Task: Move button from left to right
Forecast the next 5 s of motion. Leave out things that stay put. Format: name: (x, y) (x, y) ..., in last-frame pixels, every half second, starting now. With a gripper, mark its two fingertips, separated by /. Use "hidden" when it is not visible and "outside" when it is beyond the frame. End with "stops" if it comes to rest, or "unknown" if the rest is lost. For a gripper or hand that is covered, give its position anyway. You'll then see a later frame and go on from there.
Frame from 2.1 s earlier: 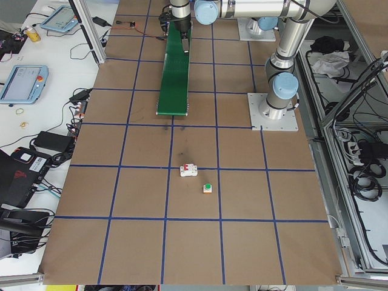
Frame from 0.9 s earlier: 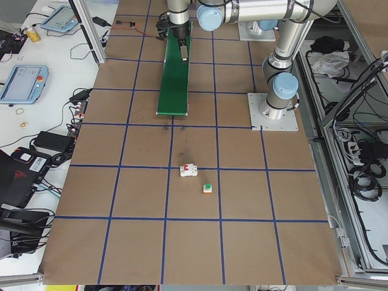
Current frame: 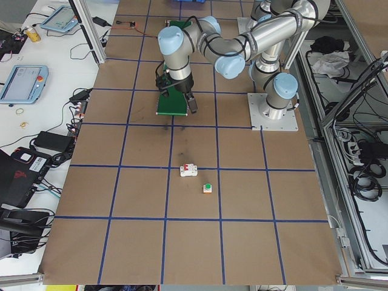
green push button with white base: (207, 189) hidden hidden hidden hidden (207, 189) (207, 189) (207, 190) (200, 177) (190, 157) (181, 137)
right gripper: (194, 112)/(188, 101) (200, 147)/(195, 134) (205, 182)/(202, 168) (209, 206)/(207, 191) (209, 203)/(207, 189) (209, 201)/(207, 186) (209, 199)/(207, 186) (211, 198)/(206, 187) (206, 183)/(199, 175) (197, 160)/(187, 153) (189, 137)/(178, 133)

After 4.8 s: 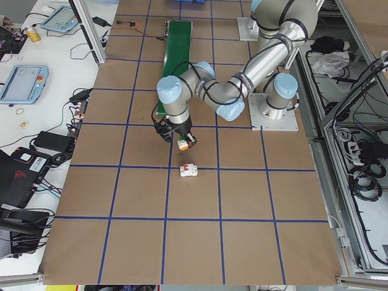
green push button with white base: (183, 144) (177, 125) (171, 105) (168, 92) (171, 94) hidden hidden hidden hidden (176, 62) (177, 55)
right gripper: (192, 145)/(181, 140) (184, 125)/(174, 121) (177, 104)/(167, 102) (172, 90)/(163, 90) (176, 92)/(166, 92) (179, 91)/(166, 91) (181, 89)/(165, 89) (183, 86)/(166, 83) (181, 66)/(168, 61) (178, 46)/(170, 39) (179, 41)/(173, 34)

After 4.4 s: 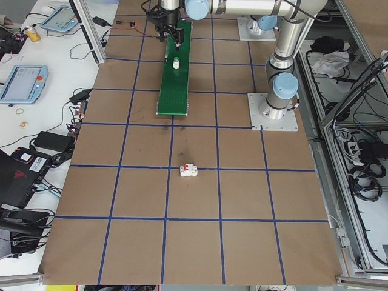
green push button with white base: (176, 63) (177, 56) (177, 48) (178, 41) (178, 34) (178, 29) hidden hidden hidden hidden hidden
right gripper: (178, 47)/(169, 40) (179, 42)/(173, 34) (179, 37)/(176, 29) (180, 33)/(179, 24) (180, 35)/(180, 25) stops

